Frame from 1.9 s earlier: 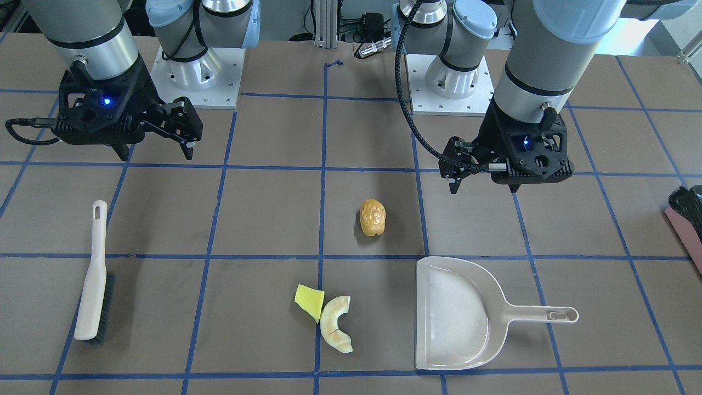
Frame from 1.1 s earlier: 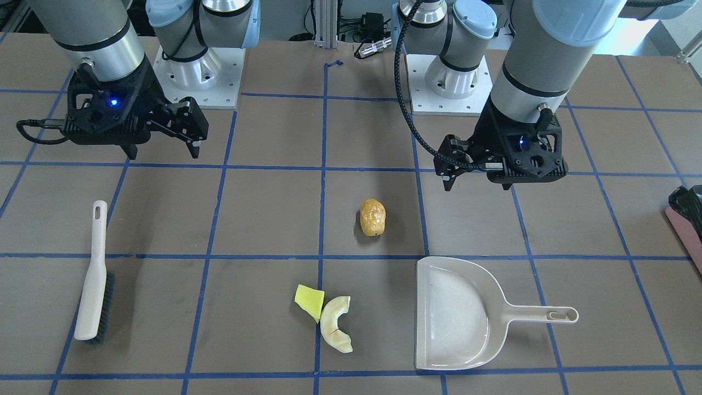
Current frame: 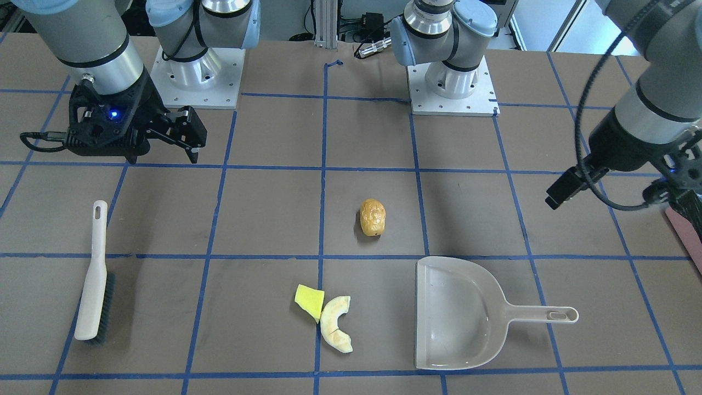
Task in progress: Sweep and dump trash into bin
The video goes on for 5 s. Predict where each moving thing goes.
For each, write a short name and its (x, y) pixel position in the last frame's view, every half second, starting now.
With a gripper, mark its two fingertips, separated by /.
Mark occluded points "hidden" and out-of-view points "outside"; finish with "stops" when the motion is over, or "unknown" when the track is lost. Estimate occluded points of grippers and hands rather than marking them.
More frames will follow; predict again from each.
robot's left gripper: (586, 183)/(549, 207) (610, 218)/(595, 256) (615, 254)/(619, 298) (564, 282)/(576, 332) (539, 289)/(549, 336) (543, 293)/(553, 329) (544, 283)/(553, 319) (543, 296)/(553, 331) (533, 303)/(540, 332) (524, 309)/(527, 325) (528, 312)/(532, 329)
robot's right gripper: (194, 160)/(139, 160) (195, 167)/(142, 169) (169, 185)/(116, 185) (146, 193)/(93, 195) (127, 194)/(84, 197) (121, 201)/(75, 203) (115, 213)/(68, 215) (128, 218)/(88, 221) (126, 229)/(86, 232) (123, 231)/(89, 233) (114, 229)/(97, 230)

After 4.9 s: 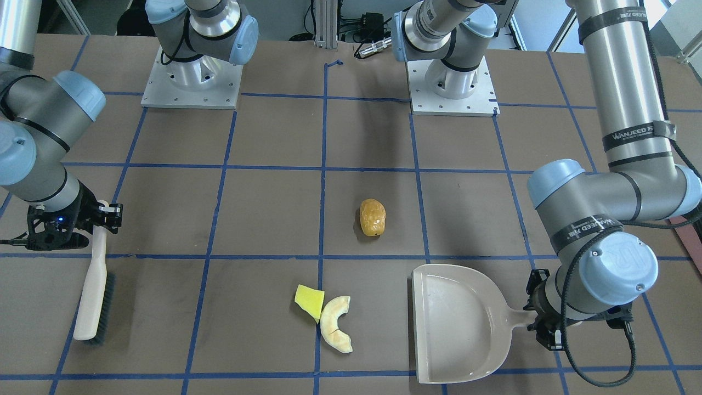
white hand brush: (94, 281) (97, 281) (105, 282) (114, 284) (126, 285) (163, 282) (209, 280) (253, 280) (295, 281) (337, 282) (354, 281)
beige dustpan: (469, 323) (454, 329) (435, 326) (417, 321) (401, 317) (404, 315) (411, 318) (410, 319) (403, 318) (397, 317) (386, 313)
yellow sponge piece: (309, 301) (309, 301) (309, 300) (309, 299) (308, 298) (308, 298) (308, 298) (322, 300) (344, 302) (367, 305) (376, 303)
pale curved melon slice: (335, 324) (335, 324) (334, 323) (332, 323) (331, 323) (331, 323) (331, 323) (341, 327) (358, 334) (374, 340) (373, 340)
robot's left gripper: (528, 311)/(531, 327) (515, 316)/(519, 333) (491, 326)/(496, 343) (476, 318)/(480, 335) (458, 301)/(461, 317) (463, 299)/(465, 315) (470, 299)/(473, 315) (469, 299)/(473, 315) (457, 298)/(461, 314) (448, 296)/(452, 312) (446, 296)/(449, 312)
robot's right gripper: (116, 230)/(95, 231) (113, 229)/(100, 230) (111, 229)/(99, 230) (115, 230)/(103, 231) (146, 231)/(134, 231) (180, 227)/(168, 228) (218, 223)/(205, 224) (269, 229)/(257, 229) (308, 236)/(297, 235) (348, 237)/(337, 236) (376, 230)/(365, 229)

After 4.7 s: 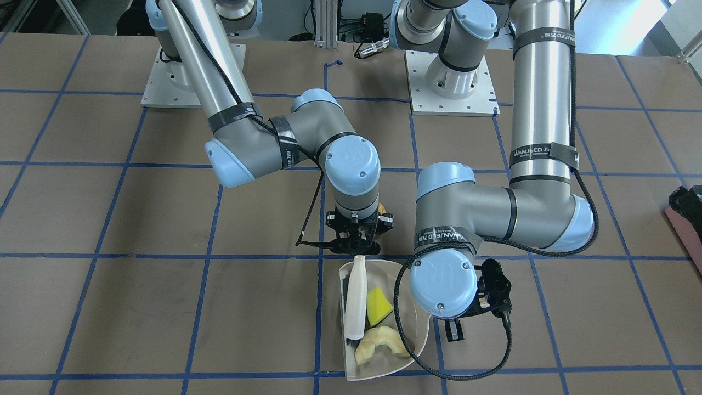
white hand brush: (356, 282) (353, 280) (347, 278) (315, 270) (312, 263) (311, 255) (309, 248) (324, 245) (339, 242) (350, 233) (341, 221)
beige dustpan: (394, 317) (379, 310) (366, 302) (379, 292) (380, 284) (380, 276) (381, 268) (380, 264) (381, 261) (391, 257) (419, 251)
yellow sponge piece: (377, 306) (376, 300) (372, 293) (340, 283) (335, 276) (333, 269) (330, 263) (346, 261) (363, 258) (372, 253) (400, 247)
pale curved melon slice: (382, 343) (366, 337) (353, 331) (367, 320) (366, 312) (365, 304) (364, 296) (365, 294) (367, 292) (376, 286) (405, 279)
robot's left gripper: (447, 296)/(451, 312) (439, 295)/(441, 311) (426, 297)/(426, 314) (441, 292)/(441, 308) (452, 281)/(451, 297) (452, 278)/(450, 294) (443, 277)/(441, 293) (443, 276)/(441, 292) (442, 272)/(440, 288) (448, 267)/(446, 283) (477, 265)/(474, 281)
robot's right gripper: (365, 235)/(355, 234) (379, 225)/(368, 225) (357, 223)/(345, 223) (328, 208)/(315, 207) (320, 203)/(307, 202) (329, 202)/(316, 200) (327, 192)/(315, 189) (344, 185)/(332, 183) (367, 183)/(355, 181) (388, 171)/(376, 169) (372, 152)/(359, 149)

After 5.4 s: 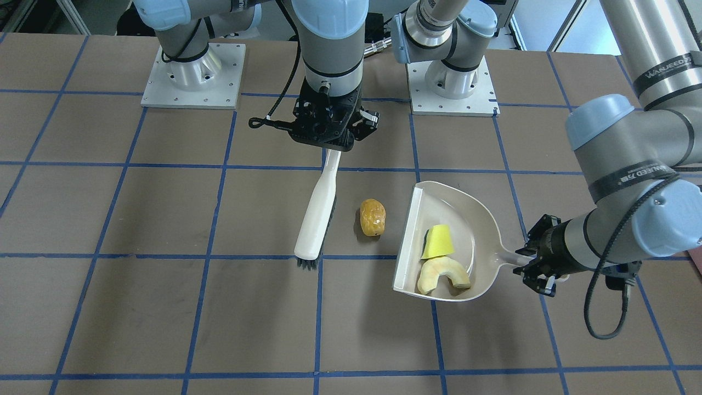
white hand brush: (319, 207) (319, 211) (330, 211) (348, 209) (379, 210) (393, 208) (393, 204) (392, 199) (392, 197) (396, 199) (401, 201)
beige dustpan: (456, 245) (504, 239) (509, 229) (485, 216) (464, 224) (460, 226) (471, 222) (481, 217) (488, 212) (482, 219) (477, 227)
yellow sponge piece: (438, 241) (489, 238) (493, 229) (468, 216) (446, 225) (443, 227) (453, 223) (464, 218) (471, 213) (466, 220) (460, 228)
pale curved melon slice: (443, 273) (503, 265) (510, 254) (482, 241) (459, 250) (455, 252) (466, 248) (477, 242) (484, 237) (478, 244) (473, 251)
brown potato: (373, 217) (373, 217) (373, 217) (373, 217) hidden hidden hidden (424, 223) stops
robot's left gripper: (520, 254)/(518, 270) (573, 222)/(576, 237) (572, 204)/(578, 218) (542, 199)/(545, 214) (514, 214)/(516, 229) (513, 219)/(516, 232) (528, 214)/(531, 228) (538, 206)/(540, 220) (546, 202)/(548, 216) (554, 208)/(556, 222) (544, 216)/(547, 229)
robot's right gripper: (344, 144)/(331, 141) (334, 155)/(322, 154) (341, 165)/(331, 164) (358, 164)/(348, 163) (387, 169)/(377, 168) (406, 171)/(396, 171) (406, 167)/(396, 166) (400, 153)/(389, 152) (399, 152)/(389, 151) (399, 156)/(389, 155) (401, 161)/(391, 160)

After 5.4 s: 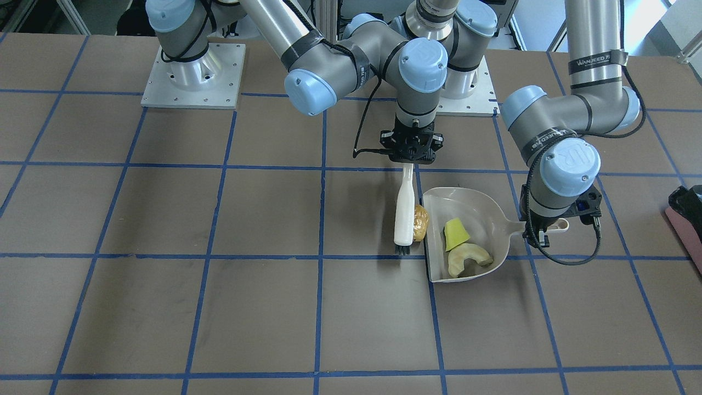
white hand brush: (405, 203) (423, 217) (415, 215) (397, 214) (359, 226) (320, 238) (255, 256) (178, 276) (125, 291) (98, 301) (93, 303)
beige dustpan: (472, 233) (462, 234) (464, 228) (480, 223) (540, 221) (601, 219) (643, 205) (678, 185) (695, 176) hidden hidden
yellow sponge piece: (455, 234) (466, 237) (472, 233) (489, 229) (550, 226) (611, 223) hidden hidden hidden hidden hidden
pale curved melon slice: (468, 257) (456, 259) (456, 255) (471, 251) (534, 248) (597, 244) hidden hidden hidden hidden hidden
brown potato: (418, 223) (455, 210) (465, 203) (482, 198) (538, 195) (594, 192) hidden hidden hidden hidden hidden
robot's left gripper: (524, 222)/(527, 235) (511, 225)/(513, 238) (509, 224)/(510, 237) (533, 223)/(533, 237) (589, 224)/(591, 238) (661, 213)/(666, 227) outside outside outside outside outside
robot's right gripper: (412, 160)/(402, 159) (433, 171)/(423, 170) (433, 174)/(423, 173) (410, 158)/(399, 157) (391, 159)/(380, 157) (345, 176)/(332, 175) (266, 201)/(253, 200) (183, 219)/(169, 219) (137, 225)/(123, 225) (114, 241)/(100, 241) (101, 248)/(88, 248)

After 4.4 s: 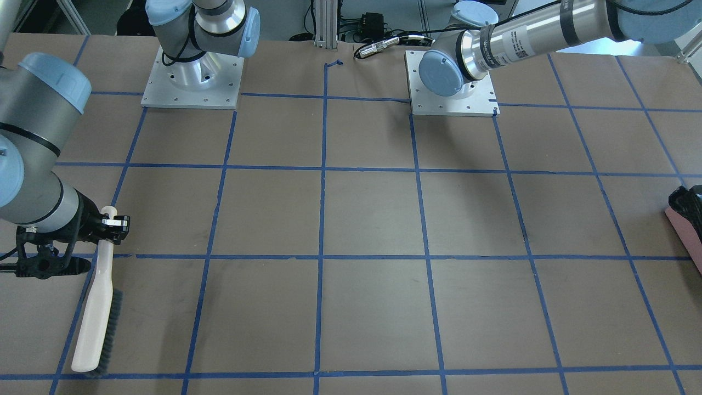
white hand brush: (99, 301) (93, 303) (88, 306) (87, 306) (86, 306) (83, 307) (84, 304) (84, 301) (85, 298) stops
robot's right gripper: (117, 239)/(103, 240) (101, 248)/(87, 248) (106, 249)/(93, 249) (106, 250)/(93, 250) (106, 250)/(93, 250) (103, 250)/(90, 250) (98, 247)/(85, 246) (101, 246)/(89, 246) (107, 242)/(94, 242) stops

